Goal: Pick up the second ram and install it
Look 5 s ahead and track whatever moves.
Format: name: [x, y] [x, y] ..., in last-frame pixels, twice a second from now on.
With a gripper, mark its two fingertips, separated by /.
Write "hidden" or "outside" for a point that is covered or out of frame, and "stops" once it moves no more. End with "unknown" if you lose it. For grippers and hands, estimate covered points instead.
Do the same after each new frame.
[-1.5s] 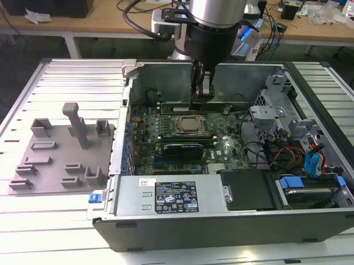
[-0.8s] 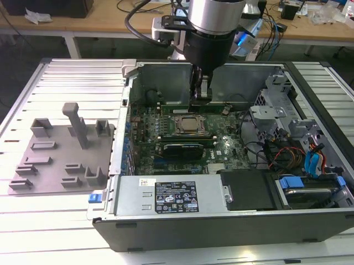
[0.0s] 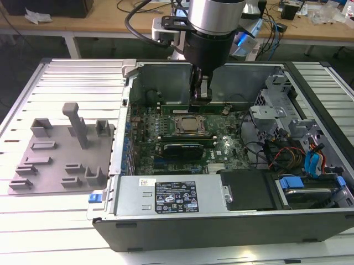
green RAM stick: [192, 110] [192, 112] [192, 114] [191, 115] [191, 116] [191, 118] [191, 119] [191, 121] [190, 122] [190, 124] [190, 126]
gripper: [192, 111]/[192, 111] [192, 111]/[192, 112] [191, 113]/[191, 113] [191, 116]/[191, 117] [190, 120]/[190, 120] [190, 121]/[190, 121] [190, 121]/[190, 122] [190, 123]/[190, 123] [190, 124]/[190, 124] [189, 126]/[189, 126] [189, 128]/[189, 128]

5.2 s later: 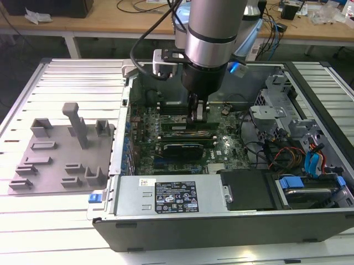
green RAM stick: [190, 126] [189, 127] [189, 129] [189, 130] [189, 132] [189, 132] [189, 133] stops
gripper: [189, 129]/[189, 129] [189, 130]/[189, 130] [188, 130]/[188, 130] [188, 132]/[188, 132] [187, 134]/[187, 134] [187, 135]/[187, 135] [187, 135]/[187, 136] stops

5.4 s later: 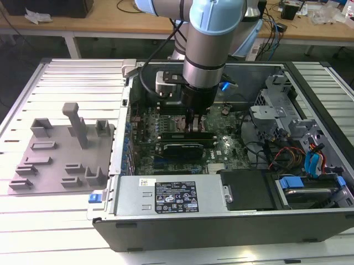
gripper: [186, 139]/[186, 139] [186, 138]/[186, 140] [187, 130]/[187, 133] [188, 127]/[188, 127] [188, 127]/[188, 127] [198, 130]/[198, 130] [206, 134]/[206, 134] [206, 136]/[206, 136] [206, 137]/[206, 137] [201, 135]/[201, 135] [186, 135]/[186, 135]

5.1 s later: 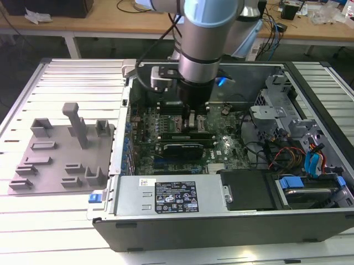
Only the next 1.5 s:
gripper: [184, 136]/[184, 136] [176, 137]/[176, 137] [182, 134]/[182, 134] [189, 128]/[189, 128]

